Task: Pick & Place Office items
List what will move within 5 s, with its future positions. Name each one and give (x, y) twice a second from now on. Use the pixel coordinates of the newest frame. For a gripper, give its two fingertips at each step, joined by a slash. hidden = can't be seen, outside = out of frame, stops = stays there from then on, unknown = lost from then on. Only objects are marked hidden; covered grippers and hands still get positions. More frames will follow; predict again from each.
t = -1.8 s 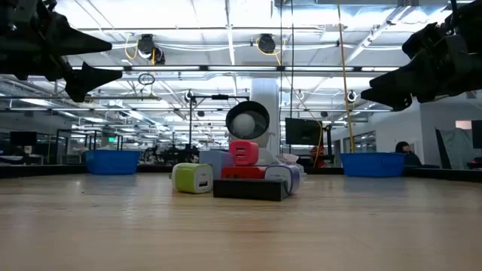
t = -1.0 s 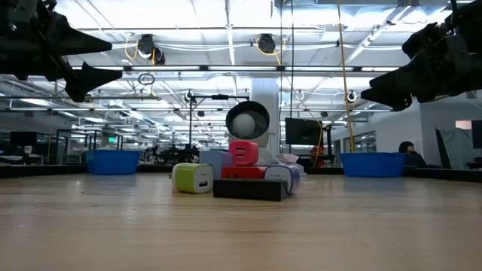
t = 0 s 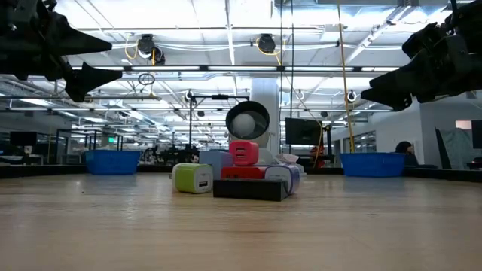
robot's right gripper: (375, 99)/(367, 108) (375, 99)/(367, 108) (375, 99)/(367, 108) (375, 99)/(367, 108) (366, 78)/(362, 97) (366, 48)/(358, 73) (322, 19)/(316, 50) (259, 103)/(267, 108) (246, 140)/(257, 140) (244, 145)/(256, 144) (244, 145)/(256, 146)

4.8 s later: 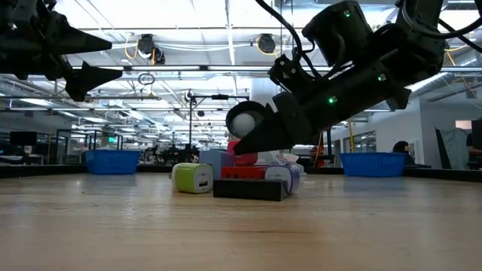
pink USB charger: (242, 153) (244, 151) (243, 151) (243, 147) (241, 131) (242, 104) (246, 57) hidden hidden hidden (262, 30)
robot's right gripper: (244, 145)/(256, 145) (245, 145)/(255, 146) (247, 145)/(254, 145) (247, 143)/(253, 144) (246, 143)/(252, 144) (244, 96)/(248, 103) outside/(257, 18) outside outside outside (262, 24)/(260, 43)

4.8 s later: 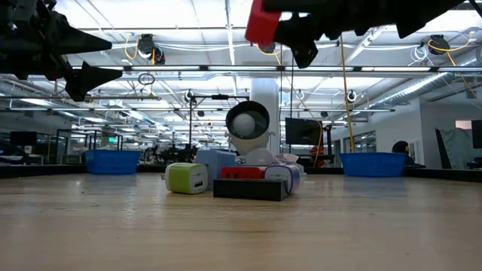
pink USB charger: (264, 20) (261, 45) (267, 66) (301, 86) (330, 110) (345, 120) (363, 133) (369, 143) (373, 156) hidden hidden
robot's right gripper: (265, 11)/(261, 33) (263, 37)/(262, 53) (269, 62)/(271, 73) (308, 79)/(312, 88) (338, 108)/(345, 114) (343, 111)/(351, 117) (360, 127)/(371, 130) (367, 137)/(378, 139) (369, 146)/(381, 148) (367, 146)/(382, 148) (333, 116)/(341, 124)

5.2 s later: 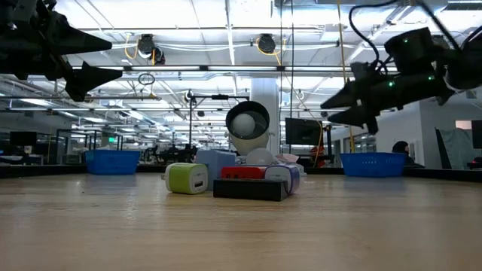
robot's right gripper: (323, 105)/(329, 116) (320, 70)/(318, 88) (351, 12)/(335, 40) (349, 14)/(334, 41) (280, 24)/(272, 53) (280, 132)/(280, 140) (278, 149)/(288, 152) (284, 157)/(295, 158) (284, 158)/(294, 159) (283, 159)/(292, 159) (286, 162)/(291, 162)

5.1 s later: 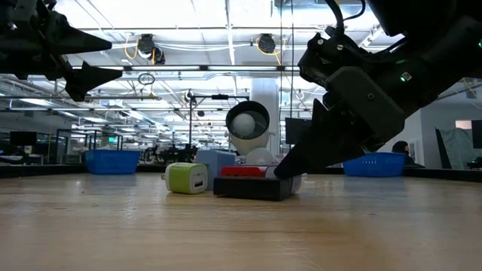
purple and white USB charger: (284, 180) (282, 181) (282, 181) (282, 181) (282, 181) (282, 181) (277, 169) (271, 154) (274, 113) (320, 89) (330, 88)
robot's right gripper: (286, 162)/(291, 162) (286, 162)/(291, 162) (286, 162)/(291, 162) (286, 161)/(291, 162) (286, 161)/(291, 162) (286, 162)/(291, 162) (286, 162)/(291, 163) (281, 156)/(285, 157) (272, 89)/(272, 96) (320, 71)/(314, 82) (337, 73)/(330, 85)

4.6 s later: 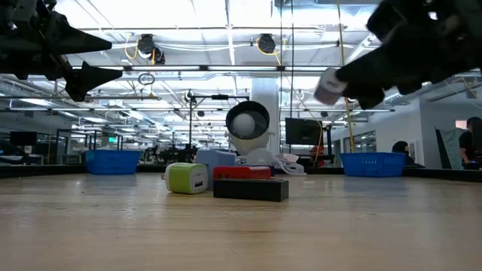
purple and white USB charger: (331, 87) (330, 88) (320, 100) (319, 114) (335, 128) (351, 134) (362, 135) (369, 141) (371, 151) (373, 154) hidden
robot's right gripper: (334, 70)/(326, 82) (331, 77)/(326, 88) (315, 95)/(316, 102) (316, 108)/(321, 113) (333, 125)/(340, 128) (352, 133)/(361, 134) (362, 128)/(372, 128) (367, 136)/(376, 136) (369, 145)/(379, 144) (369, 147)/(380, 145) (365, 145)/(379, 144)

